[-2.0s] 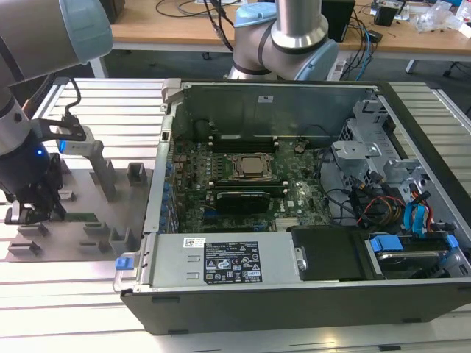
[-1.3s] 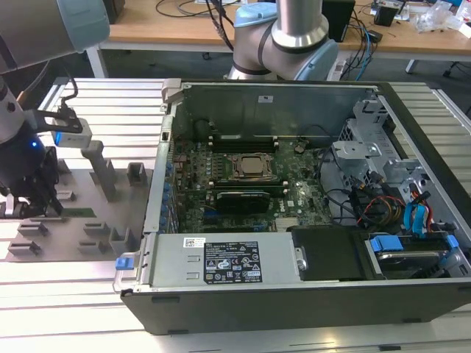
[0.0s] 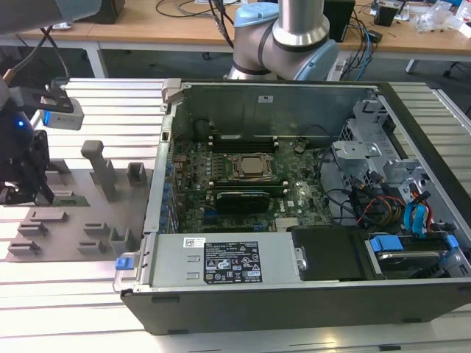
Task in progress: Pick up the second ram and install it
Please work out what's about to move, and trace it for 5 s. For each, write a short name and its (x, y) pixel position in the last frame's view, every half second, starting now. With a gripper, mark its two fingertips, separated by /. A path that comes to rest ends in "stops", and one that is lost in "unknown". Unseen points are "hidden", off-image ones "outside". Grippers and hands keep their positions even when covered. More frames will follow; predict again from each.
green RAM stick: (47, 201) (43, 197) (38, 192) (34, 187) (30, 182) (25, 177) (21, 172) (17, 166) (11, 158) (6, 151) (1, 143)
gripper: (49, 198)/(49, 200) (46, 194)/(46, 196) (43, 189)/(42, 191) (39, 184)/(38, 186) (37, 180)/(36, 182) (32, 174)/(31, 175) (27, 167)/(26, 169) (25, 163)/(24, 165) (20, 157)/(19, 159) (14, 148)/(13, 150) (7, 138)/(6, 140)

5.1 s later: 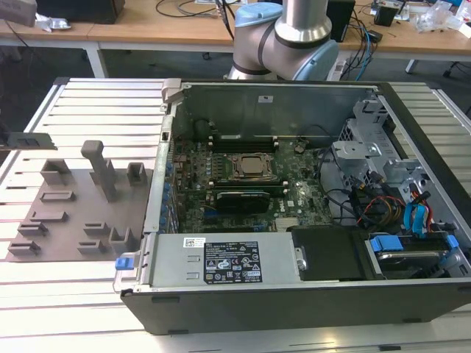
green RAM stick: (0, 141) (6, 135) (11, 129) (17, 123) (23, 116) (38, 114) (59, 114) (80, 115) (101, 114) (118, 114) (129, 113)
gripper: (6, 136)/(5, 138) outside outside outside (22, 109)/(20, 111) (57, 110)/(56, 112) (79, 110)/(78, 112) (94, 110)/(94, 112) (110, 110)/(110, 112) (129, 110)/(129, 112) (140, 109)/(139, 111)

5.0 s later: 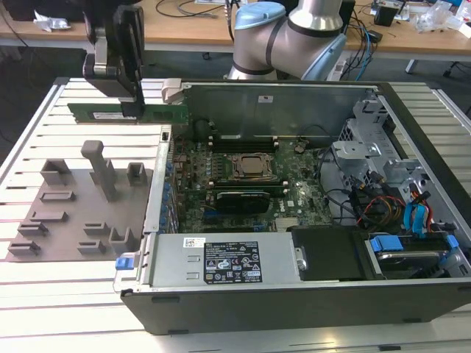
green RAM stick: (129, 113) (150, 113) (171, 113) (192, 113) (206, 118) (219, 127) (227, 133) (233, 136) (239, 138) (245, 140) (247, 141)
gripper: (140, 109)/(139, 111) (148, 109)/(148, 111) (170, 107)/(170, 109) (201, 108)/(201, 110) (218, 116)/(218, 118) (226, 126)/(226, 127) (234, 132)/(234, 133) (241, 135)/(241, 137) (249, 138)/(250, 139) stops

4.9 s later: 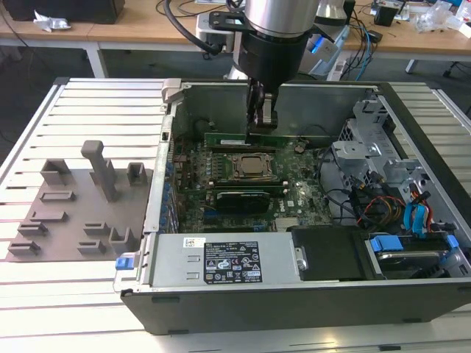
green RAM stick: (247, 141) (247, 142) (248, 145) (249, 151) (249, 156) (248, 160) (248, 164) (248, 168) (248, 171) (249, 172) (249, 176)
gripper: (251, 138)/(251, 140) (251, 139)/(251, 140) (252, 143)/(252, 145) (253, 149)/(253, 151) (253, 154)/(253, 155) (252, 159)/(252, 161) (252, 162)/(252, 163) (251, 166)/(251, 167) (252, 168)/(252, 169) (253, 169)/(254, 171) (254, 174)/(254, 176)

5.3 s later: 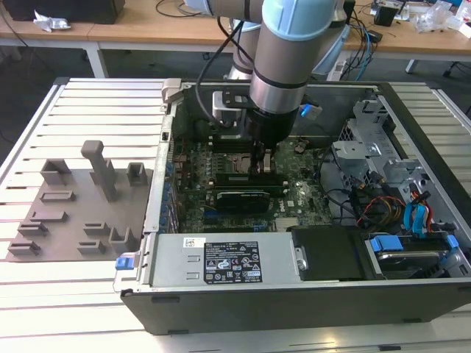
gripper: (253, 176)/(253, 177) (253, 177)/(253, 179) (254, 178)/(254, 179) (253, 180)/(253, 181) (253, 180)/(253, 182) (253, 180)/(253, 182) (254, 169)/(254, 173) (255, 160)/(255, 161) (257, 162)/(257, 162) (268, 169)/(268, 169) (276, 175)/(276, 175)

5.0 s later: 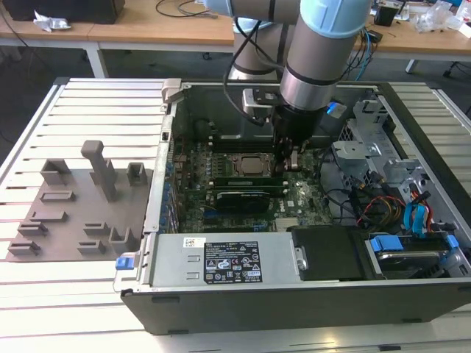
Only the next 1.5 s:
gripper: (276, 175)/(276, 175) (275, 175)/(275, 175) (254, 175)/(254, 175) (233, 177)/(233, 177)

